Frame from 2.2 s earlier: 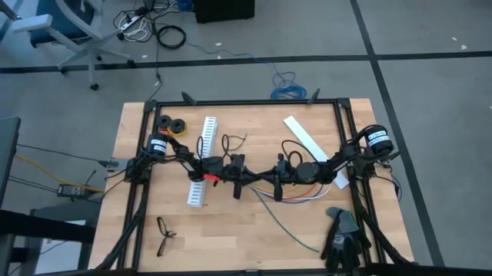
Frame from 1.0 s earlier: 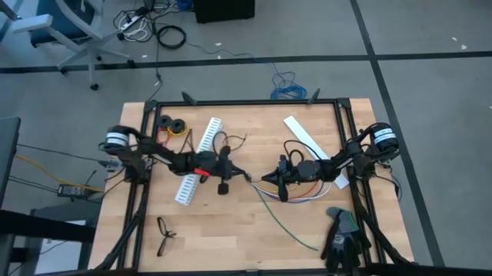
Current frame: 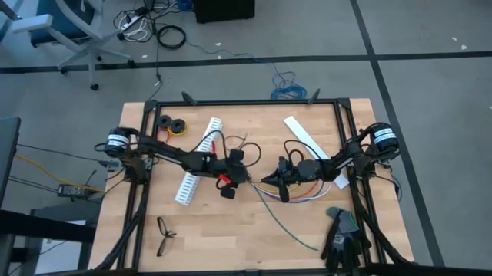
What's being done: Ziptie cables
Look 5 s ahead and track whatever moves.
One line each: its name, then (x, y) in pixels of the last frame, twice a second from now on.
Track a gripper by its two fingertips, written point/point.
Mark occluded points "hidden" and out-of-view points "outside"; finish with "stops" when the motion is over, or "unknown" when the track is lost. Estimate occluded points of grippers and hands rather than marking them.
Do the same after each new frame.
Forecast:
multicolored cable bundle: (285, 196) (285, 196) (286, 196) (286, 195) (284, 191) (281, 189) stops
robot's left gripper: (247, 173)/(246, 181) (251, 171)/(249, 178) (253, 170)/(250, 177) (251, 173)/(250, 175) (239, 167)/(238, 169) (236, 171)/(236, 171) (244, 178)/(244, 179) (250, 175)/(251, 178) (241, 176)/(241, 179) (246, 177)/(246, 181) (249, 176)/(249, 181)

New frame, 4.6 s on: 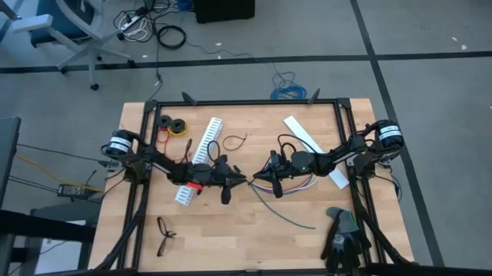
robot's left gripper: (246, 178)/(247, 181) (249, 176)/(250, 181) (256, 182)/(256, 187) (256, 183)/(256, 186) (254, 184)/(254, 185) (255, 183)/(255, 183) (255, 182)/(255, 182) stops

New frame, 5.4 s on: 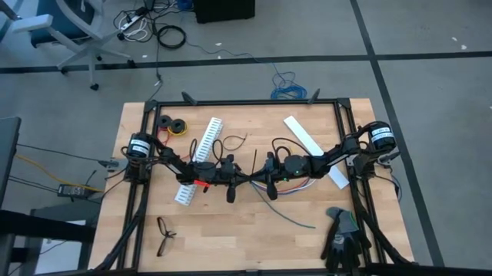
robot's right gripper: (249, 176)/(249, 175) (247, 171)/(248, 169) (249, 175)/(249, 175) (250, 177)/(250, 177) (249, 174)/(249, 174) (249, 174)/(249, 174) (249, 166)/(249, 166) (250, 162)/(250, 162) (248, 159)/(248, 159) (248, 158)/(248, 158) (250, 169)/(251, 165)

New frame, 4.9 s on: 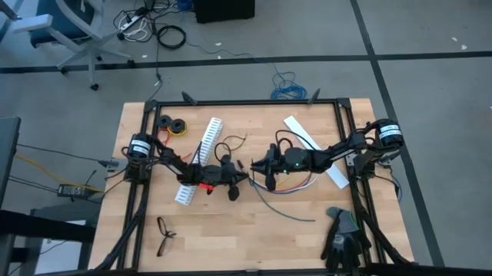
black zip tie: (253, 171) (249, 167) (238, 166) (239, 157) (241, 155) (242, 155) (242, 155) (244, 154) (247, 157) (252, 161) (252, 171)
robot's right gripper: (251, 168)/(251, 166) (252, 159)/(254, 153) (263, 165)/(266, 160) (251, 171)/(252, 166) (243, 171)/(244, 167) (243, 170)/(244, 166) (243, 170)/(243, 170) (243, 161)/(243, 161) (244, 156)/(244, 156) (253, 161)/(254, 160) (263, 166)/(264, 163)

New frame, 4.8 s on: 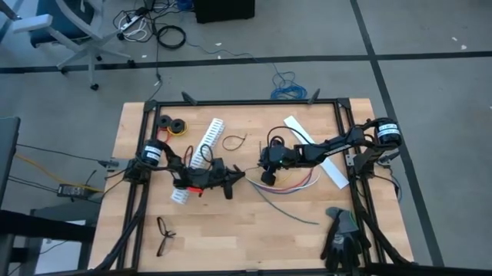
robot's left gripper: (245, 174)/(245, 174) (244, 173)/(244, 174) (244, 173)/(244, 174) (247, 172)/(248, 174) (249, 169)/(250, 172) (245, 170)/(246, 173) (249, 174)/(250, 177) (251, 170)/(252, 172) (259, 175)/(259, 175) (255, 171)/(255, 171) (256, 170)/(256, 171)
robot's right gripper: (258, 164)/(259, 161) (268, 167)/(269, 164) (257, 168)/(258, 165) (251, 164)/(251, 160) (248, 169)/(248, 165) (247, 169)/(247, 165) (246, 168)/(246, 164) (247, 169)/(247, 165) (252, 173)/(252, 170) (264, 175)/(265, 171) (247, 176)/(247, 173)

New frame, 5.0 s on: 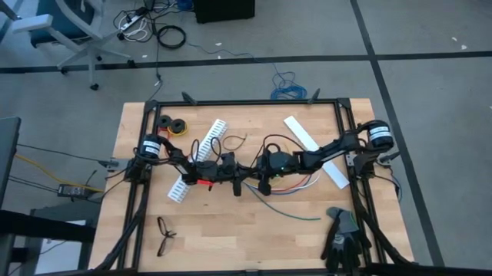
black zip tie: (255, 160) (254, 162) (251, 165) (243, 177) (242, 180) (241, 183) (240, 184) (242, 183) (246, 181) (250, 179) (251, 184)
robot's left gripper: (256, 170)/(256, 171) (256, 170)/(256, 171) (247, 165)/(248, 166) (242, 171)/(242, 172) (239, 171)/(239, 178) (239, 172)/(237, 179) (238, 174)/(237, 180) (237, 180)/(235, 187) (231, 175)/(231, 177) (225, 171)/(225, 173) (233, 179)/(233, 182)
robot's right gripper: (247, 176)/(247, 173) (241, 178)/(241, 177) (245, 181)/(245, 181) (246, 182)/(246, 182) (246, 184)/(246, 184) (245, 185)/(245, 185) (245, 184)/(245, 184) (246, 183)/(246, 183) (246, 184)/(246, 184) (253, 180)/(253, 180) (258, 184)/(258, 184)

